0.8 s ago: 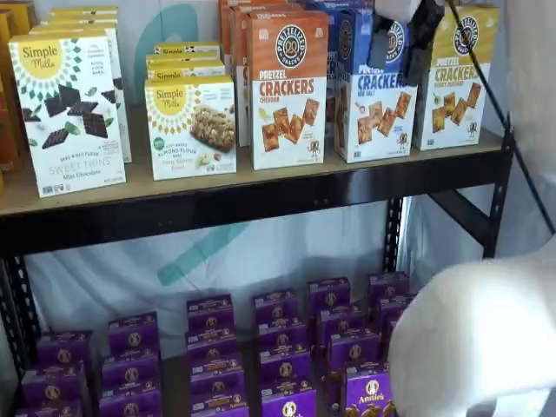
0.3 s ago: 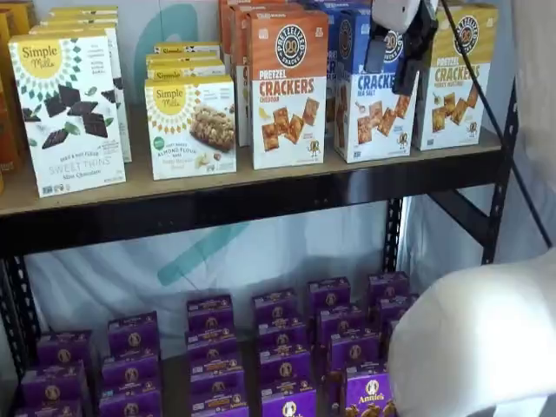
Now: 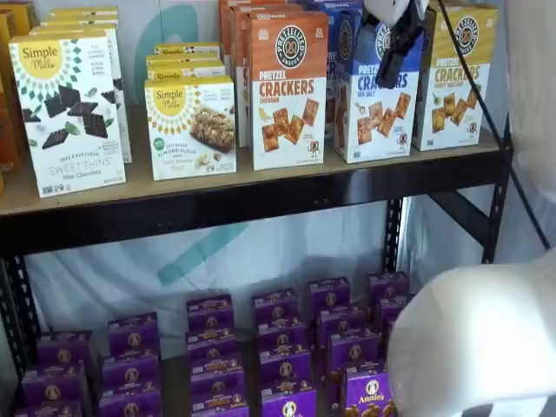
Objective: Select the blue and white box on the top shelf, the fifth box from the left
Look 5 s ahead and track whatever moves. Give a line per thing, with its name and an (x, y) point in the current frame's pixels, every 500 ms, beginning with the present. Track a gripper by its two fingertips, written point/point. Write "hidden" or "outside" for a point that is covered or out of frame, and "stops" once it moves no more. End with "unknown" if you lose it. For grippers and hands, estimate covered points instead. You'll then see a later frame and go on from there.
gripper: (361, 59)/(385, 86) (346, 39)/(365, 70) (342, 18)/(359, 51) (342, 8)/(354, 38) (347, 3)/(357, 30) (354, 0)/(365, 26) (357, 1)/(368, 27) (359, 1)/(370, 27) (362, 3)/(373, 29) (365, 11)/(377, 36) (368, 19)/(381, 41)

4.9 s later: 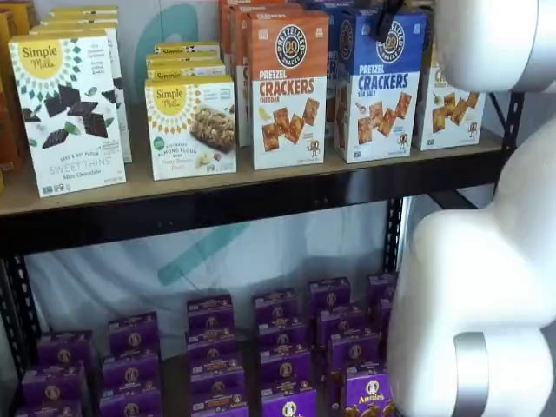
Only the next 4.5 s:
blue and white pretzel crackers box: (379, 84) (379, 85) (379, 85) (380, 85) (380, 85) (382, 85) (389, 85) (398, 96) (407, 118) (413, 137)
gripper: (367, 17)/(381, 41) (369, 24)/(381, 43) (370, 31)/(381, 45) (371, 36)/(380, 46) (371, 36)/(380, 46) (372, 35)/(382, 45) (379, 32)/(388, 43) (387, 41)/(397, 53) (395, 61)/(407, 75) (400, 78)/(412, 94)

